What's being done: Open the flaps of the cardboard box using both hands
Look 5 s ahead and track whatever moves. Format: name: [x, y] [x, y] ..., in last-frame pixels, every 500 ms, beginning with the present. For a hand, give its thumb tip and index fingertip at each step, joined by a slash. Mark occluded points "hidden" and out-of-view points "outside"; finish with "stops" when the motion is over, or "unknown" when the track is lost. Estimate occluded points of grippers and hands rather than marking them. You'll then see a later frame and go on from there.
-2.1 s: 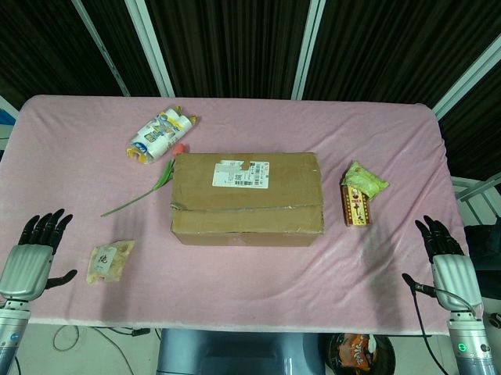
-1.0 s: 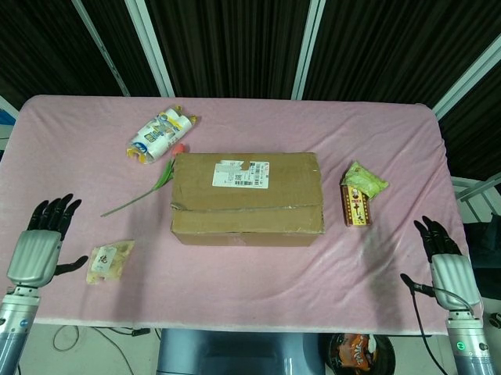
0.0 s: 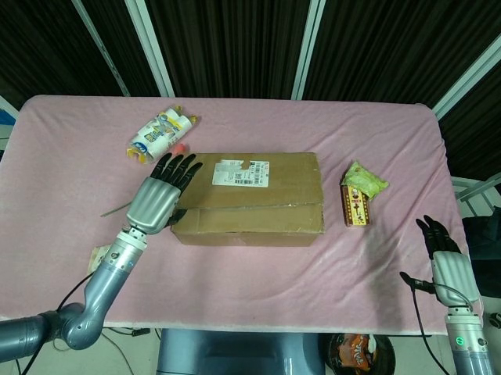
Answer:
left robot hand: [186, 209]/[202, 163] [196, 167]/[214, 122] [185, 121]/[199, 74] [172, 121]/[181, 68] [122, 207]/[125, 153] [81, 259]/[73, 204] stops
right robot hand: [401, 273]/[416, 220] [399, 273]/[416, 220] [401, 273]/[419, 220] [401, 274]/[417, 221] [401, 274]/[417, 221] [395, 267]/[413, 212] [352, 206]/[369, 152] [297, 177]/[307, 131] [290, 173]/[300, 132] [283, 181]/[289, 141] [277, 184]/[281, 143]

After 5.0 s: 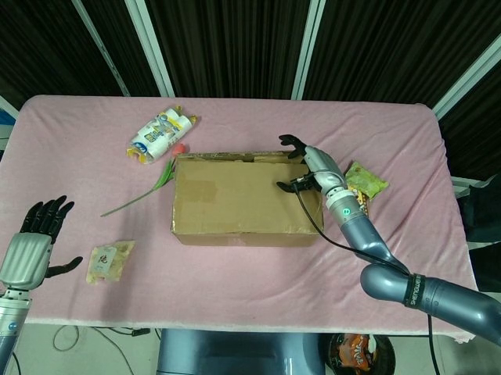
brown cardboard box: [247, 199] [247, 199] [247, 199] [247, 199] [247, 199] [247, 201] [247, 209] stops
left robot hand: [81, 258]/[74, 202] [82, 258]/[75, 203] [83, 259]/[75, 203] [84, 259]/[76, 203] [85, 259]/[77, 204] [85, 260]/[78, 205] [85, 260]/[79, 205] [86, 261]/[83, 205] [124, 236]/[139, 196] [195, 209]/[226, 187] [240, 205]/[271, 192]
right robot hand: [277, 184]/[281, 143] [270, 181]/[274, 139] [265, 184]/[267, 139] [264, 194]/[263, 145] [258, 215]/[252, 162] [265, 244]/[257, 188] [303, 264]/[299, 206] [398, 256]/[415, 199] [422, 266]/[444, 213] stops

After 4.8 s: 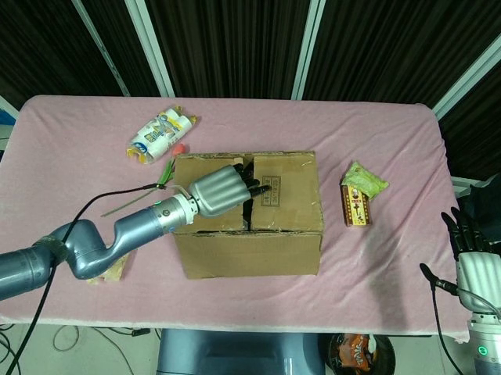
brown cardboard box: [247, 209] [247, 209] [245, 209] [238, 207] stops
left robot hand: [237, 203]/[270, 187] [244, 209]/[272, 198] [241, 206]/[266, 195] [216, 197]/[243, 177] [177, 189]/[205, 167] [116, 202]/[143, 180] [79, 230]/[93, 192] [72, 259]/[64, 202] [66, 263]/[54, 206] stops
right robot hand: [420, 264]/[441, 213] [420, 265]/[441, 214] [420, 264]/[441, 213] [419, 265]/[440, 214] [418, 266]/[439, 215] [417, 267]/[437, 216] [416, 265]/[432, 213] [394, 255]/[402, 204] [317, 231]/[300, 194] [256, 220]/[229, 193] [233, 219]/[207, 200]

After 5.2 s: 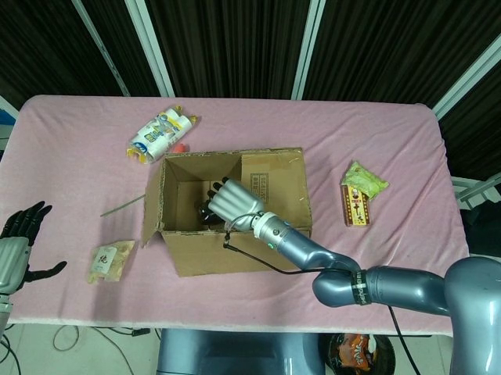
right robot hand: [231, 220]/[206, 203] [233, 219]/[213, 205] [241, 218]/[224, 206] [251, 216]/[233, 202] [258, 211]/[237, 192] [268, 199]/[241, 171] [284, 189]/[255, 169] [302, 180]/[267, 157] [325, 173]/[288, 147] [352, 166]/[314, 140] [389, 173]/[362, 131]

